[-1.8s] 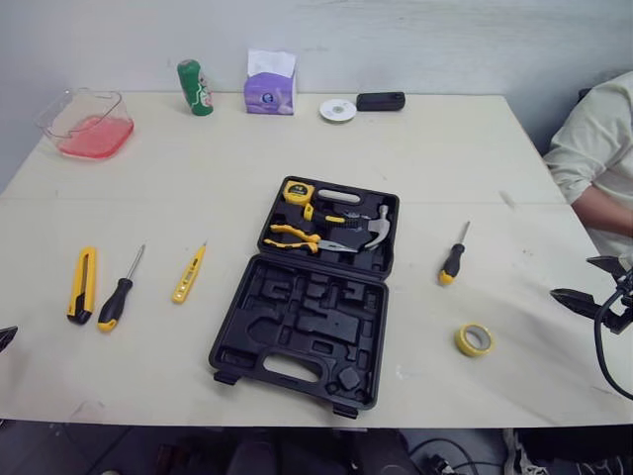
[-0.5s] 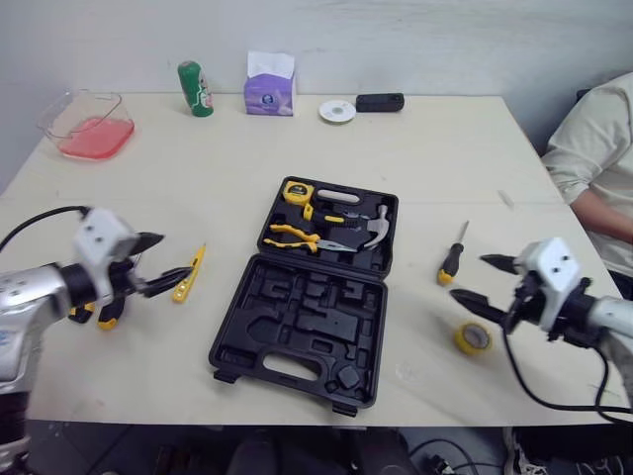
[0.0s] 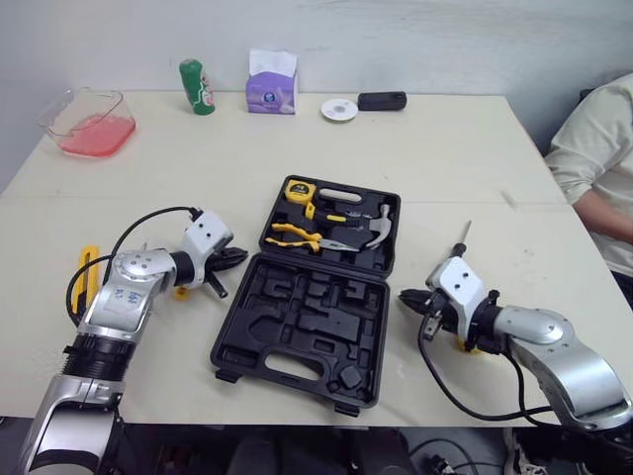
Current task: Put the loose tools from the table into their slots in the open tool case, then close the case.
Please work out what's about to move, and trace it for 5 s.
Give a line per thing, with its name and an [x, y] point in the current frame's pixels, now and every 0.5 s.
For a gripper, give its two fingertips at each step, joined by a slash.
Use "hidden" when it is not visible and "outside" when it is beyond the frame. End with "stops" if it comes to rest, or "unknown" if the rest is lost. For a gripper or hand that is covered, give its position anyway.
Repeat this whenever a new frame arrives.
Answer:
black tool case: [313, 291] [318, 291] [319, 299] [320, 301] [321, 303] [319, 307] [321, 306] [321, 306] [323, 305] stops
black and yellow screwdriver: [123, 288] hidden [124, 287] [125, 287] [127, 287] [125, 292] [125, 290] [125, 288] [137, 275] [188, 212] [312, 259]
yellow utility knife: [85, 283] [87, 279] [85, 282] [88, 282] [90, 281] [86, 286] [88, 283] [90, 281] [93, 280] [98, 276] hidden
left gripper: [247, 251]/[248, 255] [264, 247]/[265, 252] [255, 272]/[255, 278] [157, 280]/[174, 287] [59, 287]/[93, 296] outside outside [94, 301]/[147, 308] [120, 288]/[155, 292] [188, 219]/[195, 231] [283, 257]/[287, 279]
right gripper: [401, 292]/[399, 297] [394, 280]/[393, 285] [389, 282]/[388, 287] [464, 277]/[452, 291] [540, 271]/[515, 295] [606, 264]/[565, 290] [482, 253]/[461, 297] [377, 243]/[375, 302] [360, 242]/[359, 302] [360, 245]/[356, 303] [383, 279]/[379, 331]

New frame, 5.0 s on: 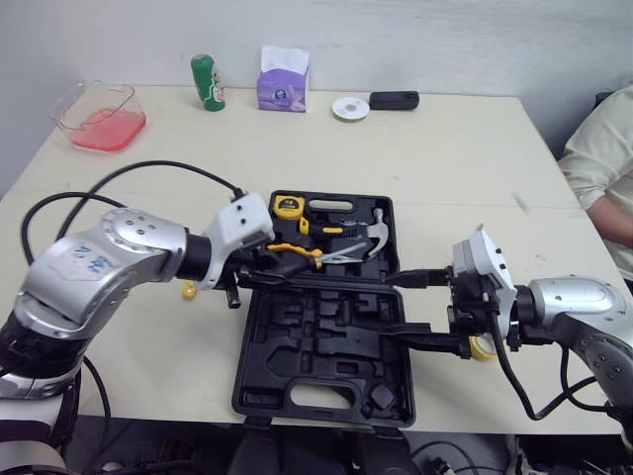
black tool case: [326, 303] [331, 304] [331, 304] [331, 304] [330, 302] [330, 302] [331, 302] [331, 304] [330, 306] [334, 309] [339, 312]
black and yellow screwdriver: [312, 259] [313, 303] [315, 304] [314, 300] [311, 297] [313, 297] [314, 297] [314, 299] [313, 300] [316, 302] [320, 304]
yellow voltage tester pen: [200, 270] [204, 268] [204, 268] [204, 268] [203, 268] [205, 267] [207, 267] [208, 269] [209, 271] [213, 272] [219, 273]
yellow utility knife: hidden [102, 275] [102, 275] [102, 275] [99, 275] [100, 274] [102, 274] [105, 277] [108, 280] [115, 279] [122, 278]
left gripper: [283, 257]/[287, 279] [289, 293]/[288, 314] [294, 293]/[294, 313] [294, 290]/[292, 306] [298, 261]/[304, 297] [304, 273]/[308, 296] [308, 292]/[308, 297] [308, 294]/[308, 299] [309, 296]/[309, 300] [313, 297]/[313, 302] [318, 299]/[318, 304]
right gripper: [383, 279]/[379, 331] [396, 290]/[384, 338] [399, 294]/[386, 343] [398, 296]/[384, 345] [395, 295]/[380, 345] [396, 291]/[381, 341] [397, 288]/[382, 338] [399, 291]/[384, 340] stops

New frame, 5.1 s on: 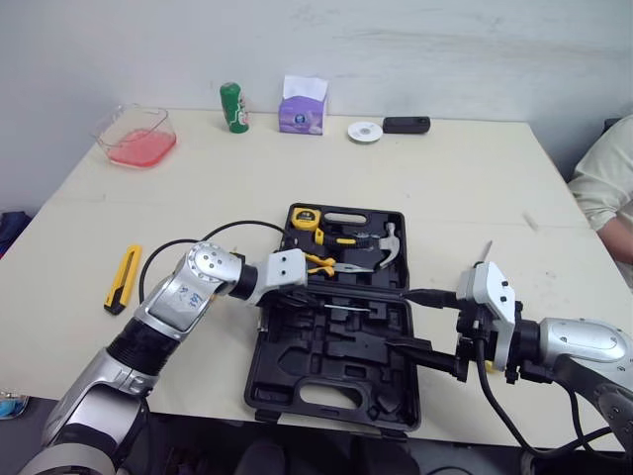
black tool case: [339, 314] [338, 313] [335, 308] [334, 307] [330, 304] [327, 303] [323, 301] [317, 301] [328, 301] stops
black and yellow screwdriver: [320, 305] [319, 305] [318, 302] [317, 302] [312, 300] [308, 299] [304, 297] [299, 298] [308, 297] stops
black and yellow screwdriver: [476, 272] [477, 270] [482, 267] [482, 265] [474, 260] [470, 257] [467, 254] [453, 222] [375, 285] [351, 313] [350, 317]
yellow voltage tester pen: [220, 274] [216, 274] [210, 270] [209, 270] [205, 271] [201, 272] [196, 273] [187, 276] [200, 268] stops
yellow utility knife: [123, 279] [118, 280] [107, 275] [105, 276] [100, 278] hidden hidden hidden [100, 276] [101, 276] hidden
left gripper: [319, 300]/[319, 305] [294, 296]/[298, 305] [153, 274]/[177, 299] [35, 277]/[75, 300] [211, 227]/[228, 274] [284, 212]/[294, 266] [332, 206]/[337, 264] [311, 229]/[317, 285] [267, 282]/[263, 339] [265, 291]/[257, 347] [272, 290]/[263, 346]
right gripper: [401, 295]/[385, 342] [422, 292]/[403, 336] [529, 266]/[498, 303] [610, 278]/[568, 303] [501, 255]/[475, 266] [476, 255]/[454, 266] [472, 260]/[452, 275] [465, 238]/[446, 248] [396, 286]/[391, 308] [380, 307]/[378, 331] [380, 308]/[377, 333]

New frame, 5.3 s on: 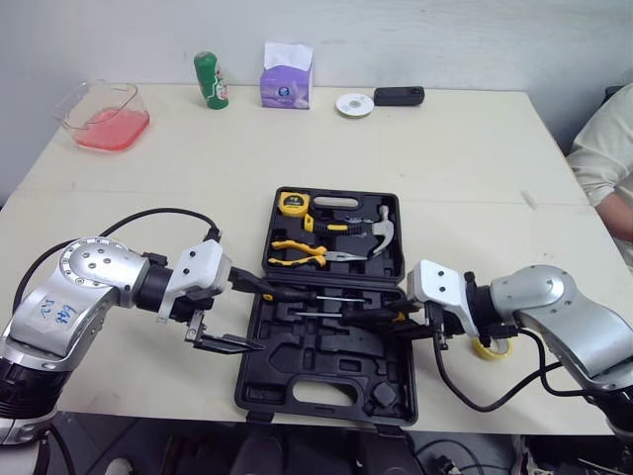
left gripper: [275, 291]/[266, 348] [280, 289]/[272, 346] [285, 287]/[278, 343] [288, 286]/[281, 343] [290, 287]/[284, 343] [240, 275]/[251, 316] [64, 275]/[101, 294] [16, 276]/[59, 291] [100, 277]/[144, 290] [185, 274]/[227, 287] [190, 261]/[217, 273]
right gripper: [379, 306]/[377, 332] [363, 298]/[360, 328] [348, 291]/[343, 324] [341, 296]/[338, 321] [341, 311]/[340, 319] [406, 287]/[398, 307] [557, 277]/[527, 305] [605, 270]/[568, 303] [501, 267]/[480, 314] [395, 266]/[388, 325] [385, 262]/[379, 322]

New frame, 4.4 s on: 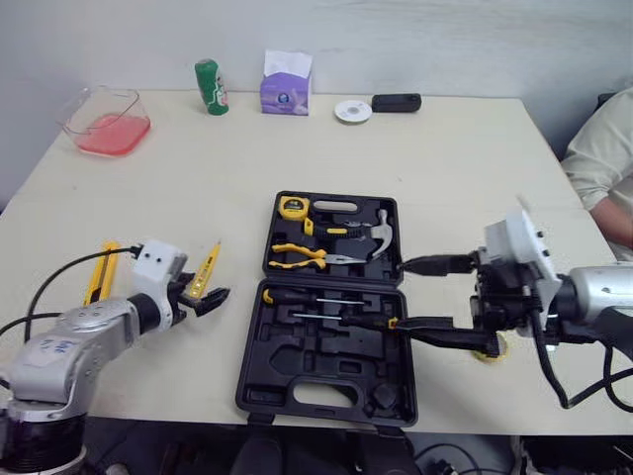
yellow voltage tester pen: [205, 271] [203, 260] [201, 250] [245, 281] [300, 324] [301, 331] [311, 330] stops
yellow utility knife: [101, 280] [102, 278] [104, 276] [103, 276] [103, 276] [105, 276] [112, 272] stops
left gripper: [184, 277]/[229, 290] [189, 264]/[219, 276] [195, 251]/[209, 261] [235, 277]/[242, 291] [284, 314]/[287, 332] [286, 317]/[286, 336] [293, 317]/[292, 337] [305, 308]/[304, 322] [318, 299]/[317, 307] [316, 306]/[315, 312] [310, 317]/[309, 323]
right gripper: [397, 266]/[390, 326] [387, 263]/[381, 323] [378, 260]/[372, 320] [381, 271]/[376, 332] [387, 286]/[384, 348] [392, 288]/[386, 348] [394, 294]/[389, 353] [392, 294]/[387, 353] stops

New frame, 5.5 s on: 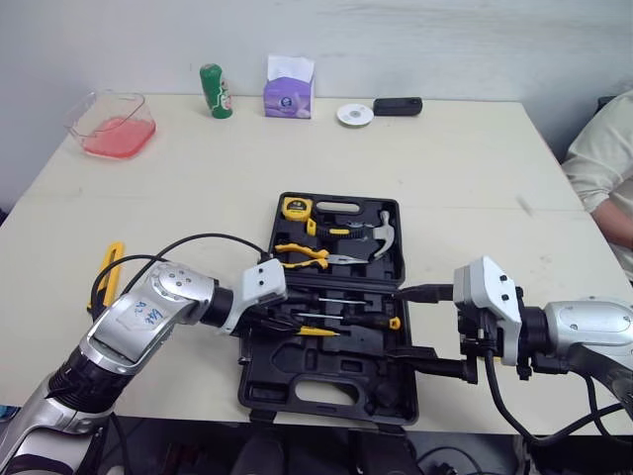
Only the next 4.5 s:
yellow utility knife: [106, 279] [102, 283] [100, 285] [103, 280] [108, 277] [112, 272] [112, 268] [112, 264] [247, 297] [328, 348]
left gripper: [302, 325]/[300, 331] [298, 325]/[296, 331] [290, 328]/[288, 333] [188, 281]/[208, 281] [28, 292]/[78, 285] [16, 298]/[63, 298] [57, 287]/[94, 288] [97, 277]/[124, 279] [226, 292]/[237, 316] [306, 332]/[303, 364]
right gripper: [392, 295]/[385, 353] [392, 297]/[385, 356] [392, 297]/[385, 356] [378, 264]/[373, 323] [355, 237]/[354, 292] [348, 242]/[348, 297] [355, 246]/[352, 302] [362, 250]/[357, 306] [397, 287]/[391, 346] [422, 314]/[415, 370]

